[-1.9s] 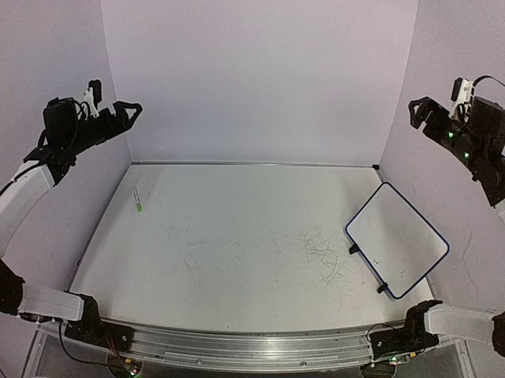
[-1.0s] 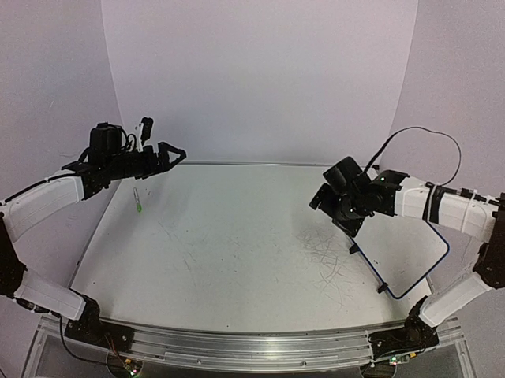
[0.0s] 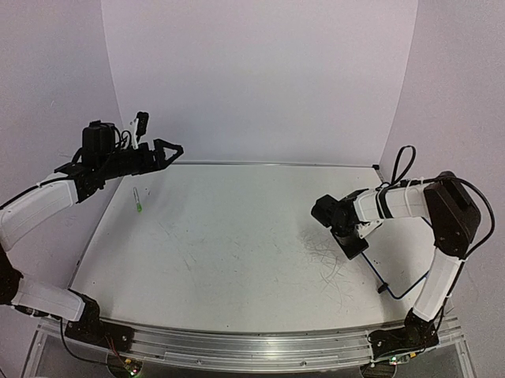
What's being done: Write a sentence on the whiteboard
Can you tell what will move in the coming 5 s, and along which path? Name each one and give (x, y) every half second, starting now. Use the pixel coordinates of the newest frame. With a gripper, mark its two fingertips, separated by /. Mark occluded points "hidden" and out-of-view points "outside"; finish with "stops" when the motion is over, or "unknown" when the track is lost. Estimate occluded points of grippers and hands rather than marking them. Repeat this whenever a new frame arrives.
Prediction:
blue-framed whiteboard: (395, 239) (395, 239) (387, 236) (352, 228) (298, 219) (263, 215) stops
robot's left gripper: (164, 156)/(182, 151) (165, 157)/(184, 152) (167, 160)/(186, 155) (171, 169)/(190, 163) (174, 191)/(193, 182) (172, 193)/(191, 182) (158, 169)/(181, 159) (128, 183)/(151, 171) (129, 205)/(146, 197) (134, 205)/(144, 202) (136, 206)/(138, 205)
robot's right gripper: (349, 240)/(357, 252) (350, 244)/(355, 252) (351, 247)/(353, 249) (322, 250)/(325, 251) (274, 253)/(277, 253) (252, 262)/(254, 261) (256, 241)/(285, 229) (318, 170)/(350, 168) (300, 202)/(324, 194) (284, 237)/(303, 227) (291, 248)/(306, 240)

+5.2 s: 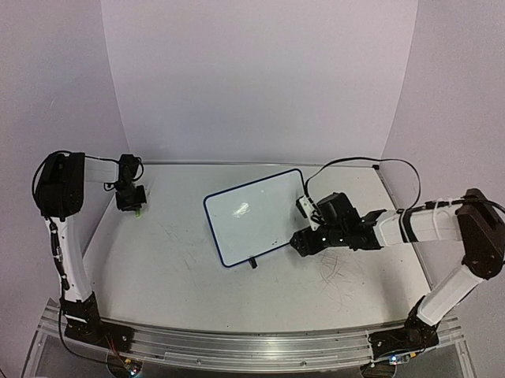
white marker: (137, 202) (158, 146) (215, 144) (267, 158) (274, 157) (284, 148) (287, 149) (307, 144) (339, 140) (342, 145) (342, 147)
green marker cap: (137, 211) (156, 163) (204, 165) (249, 182) (256, 181) (262, 171) (257, 177) (248, 183) hidden hidden (173, 246)
robot's left gripper: (136, 209)/(138, 208) (139, 174)/(141, 173) (221, 136)/(223, 137) (254, 170)/(256, 171) (243, 166)/(259, 177) (262, 177)/(264, 178) (269, 178)/(269, 179) (236, 189)/(236, 189) (165, 200)/(167, 200) (167, 248)/(170, 248) (161, 248)/(175, 247)
robot's right gripper: (291, 242)/(309, 233) (290, 192)/(314, 188) (270, 137)/(285, 144) (260, 150)/(264, 153) (275, 157)/(275, 157) (280, 149)/(280, 149) (280, 148)/(280, 148) (331, 124)/(331, 125) (342, 134)/(342, 135) (343, 140)/(343, 141) (343, 142)/(343, 142)

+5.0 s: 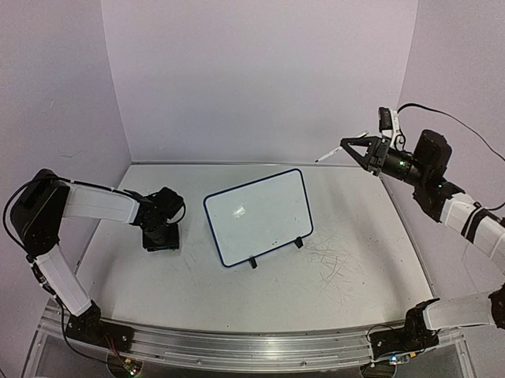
white marker: (342, 147) (311, 161) (292, 168) (290, 167) (289, 165) (291, 170) (295, 178) (293, 176) (291, 173) stops
robot's left gripper: (160, 247)/(175, 245) (169, 163)/(189, 155) (265, 183)/(272, 181) (275, 183)/(277, 183) (275, 182)/(275, 182) (276, 187)/(276, 187) (273, 195)/(273, 195) (273, 194)/(273, 195) (272, 190)/(272, 190) (270, 191)/(270, 191) (268, 187)/(269, 190)
robot's right gripper: (343, 142)/(343, 143) (316, 156)/(317, 157) (287, 164)/(287, 165) (285, 163)/(285, 164) (285, 162)/(285, 167) (297, 158)/(304, 152) (291, 179)/(291, 176) (282, 179)/(281, 178) (274, 183)/(273, 183) (272, 182)/(272, 182) (271, 179)/(271, 180)

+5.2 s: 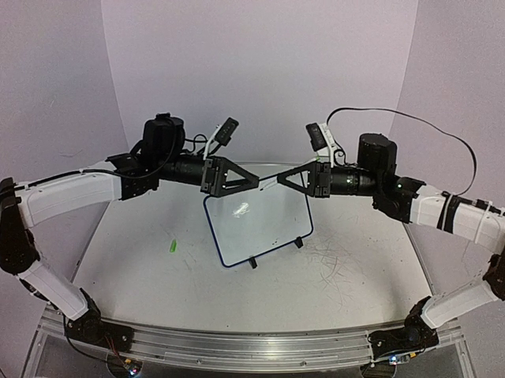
white marker: (290, 173) (307, 162) (312, 161) (317, 164) (316, 167) (313, 169) (311, 169) (300, 173) (283, 179) (262, 185) (247, 191)
robot's left gripper: (253, 178)/(258, 183) (195, 190)/(217, 180) (187, 223)/(205, 215) (197, 227)/(209, 226) (206, 227)/(215, 226) (212, 222)/(215, 222) (214, 222)/(216, 223) stops
robot's right gripper: (279, 178)/(279, 178) (295, 166)/(297, 165) (298, 167)/(299, 166) (303, 163)/(304, 162) (306, 168)/(307, 167) (300, 172)/(301, 171) (299, 173)/(300, 172) (293, 179)/(294, 178) (272, 184)/(273, 183) (246, 195)/(247, 194) (237, 195)/(239, 194)

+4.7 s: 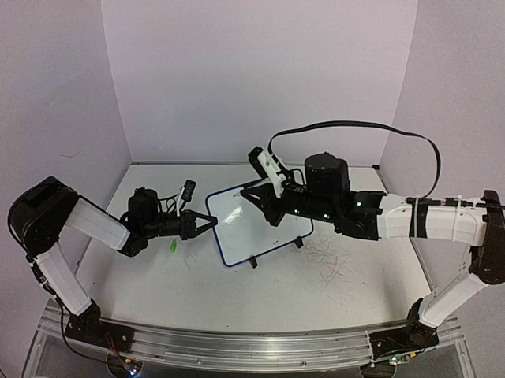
white marker: (255, 187) (243, 194) (234, 198) (232, 201) (229, 196) (229, 197) (229, 198) (228, 198) (228, 198) (230, 203) (232, 203)
robot's right gripper: (243, 191)/(244, 190) (231, 199)/(233, 197) (222, 204)/(224, 202) (220, 206)/(221, 204) (218, 199)/(219, 197) (218, 200)/(220, 198) (218, 201)/(219, 200) (217, 201)/(219, 199) (219, 200)/(220, 199) (220, 203)/(222, 202) (222, 207)/(223, 205)

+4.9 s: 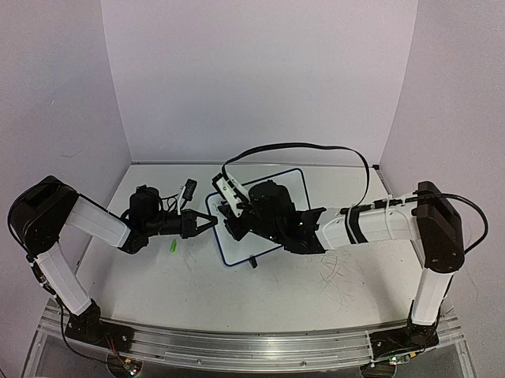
white marker: (231, 205) (236, 196) (234, 200) (235, 198) (234, 197) (234, 198) (234, 198) (234, 199) (231, 205) (231, 206) (233, 209)

